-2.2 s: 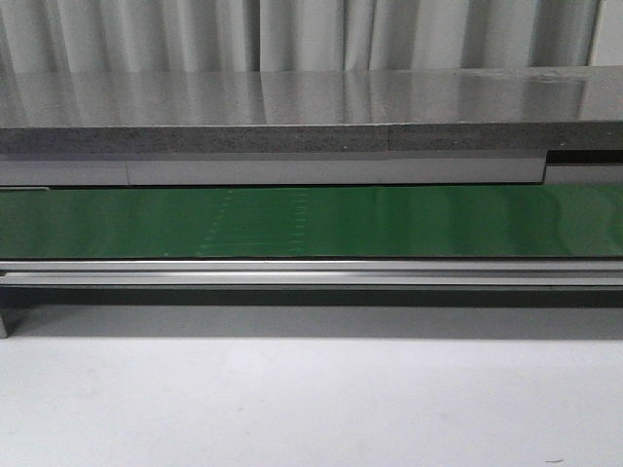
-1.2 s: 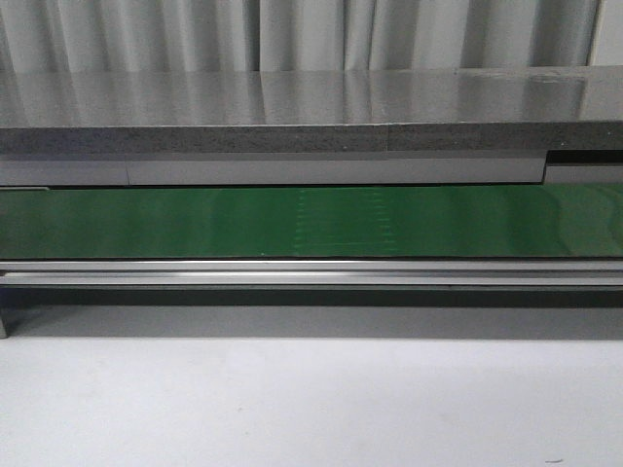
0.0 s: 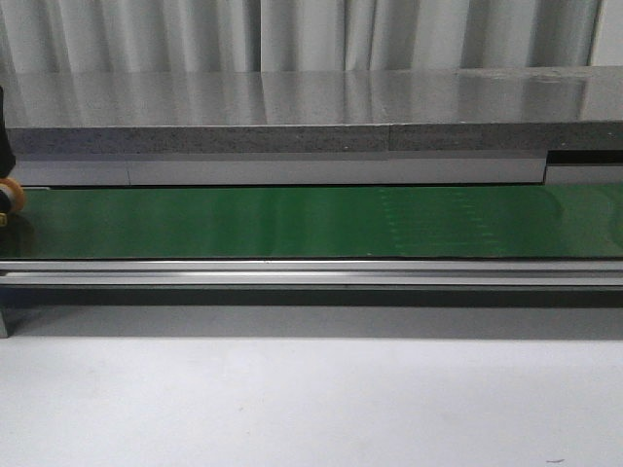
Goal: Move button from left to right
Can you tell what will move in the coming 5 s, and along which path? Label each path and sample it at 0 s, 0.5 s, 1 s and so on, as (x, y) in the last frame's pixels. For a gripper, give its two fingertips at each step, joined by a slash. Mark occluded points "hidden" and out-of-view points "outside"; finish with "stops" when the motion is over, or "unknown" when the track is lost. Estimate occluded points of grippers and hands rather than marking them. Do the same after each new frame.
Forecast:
black push button with yellow cap: (2, 206) (27, 211) (64, 212) (103, 212) (142, 212) (189, 212) (237, 212) (288, 211) (335, 211) (381, 210) (431, 210)

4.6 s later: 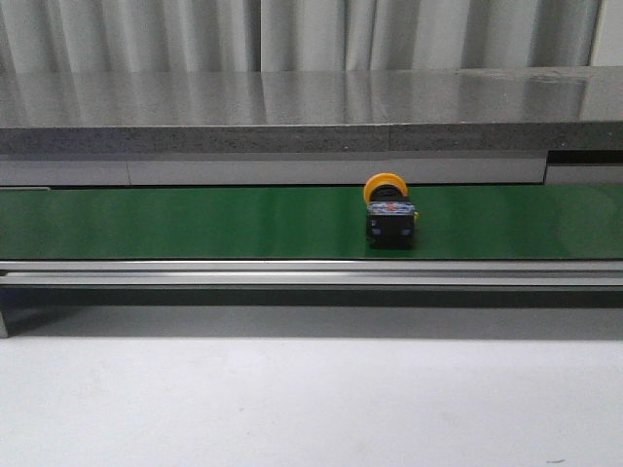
black push button with yellow cap: (390, 210) (441, 210) (494, 210) (535, 210) (574, 172) (611, 116) hidden hidden hidden hidden hidden
robot's right gripper: outside (601, 72)/outside (509, 150)/(584, 154) (503, 207)/(575, 209) (522, 218)/(576, 217) outside outside outside outside outside outside

